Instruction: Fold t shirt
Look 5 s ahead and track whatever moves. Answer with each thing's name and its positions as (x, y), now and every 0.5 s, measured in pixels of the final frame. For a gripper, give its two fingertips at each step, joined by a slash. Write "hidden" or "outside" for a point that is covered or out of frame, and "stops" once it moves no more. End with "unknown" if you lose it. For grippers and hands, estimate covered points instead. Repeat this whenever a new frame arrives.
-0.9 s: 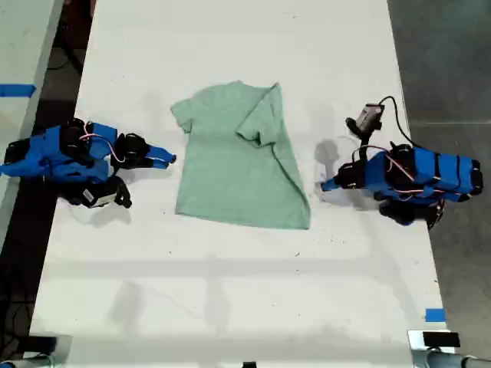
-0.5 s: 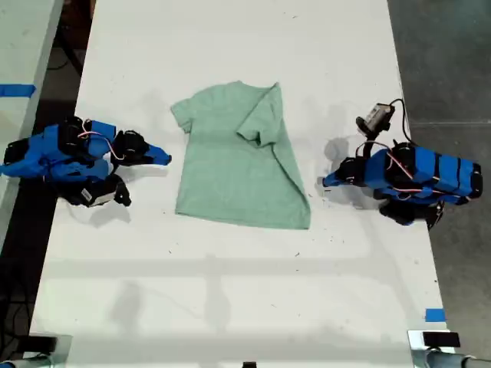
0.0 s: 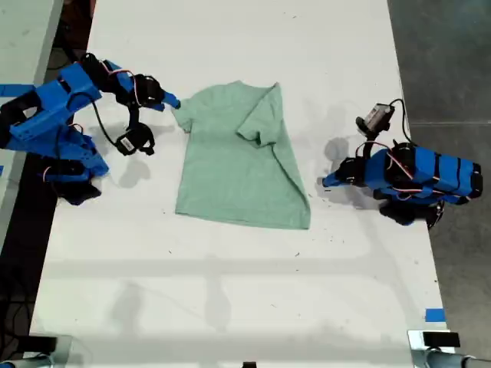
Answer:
robot's left gripper: (169, 106)/(177, 105) (176, 100)/(186, 100) (175, 105)/(176, 105) (207, 97)/(207, 97) (235, 119)/(237, 119) (231, 109)/(235, 109) (165, 96)/(165, 96) (171, 162)/(171, 162) stops

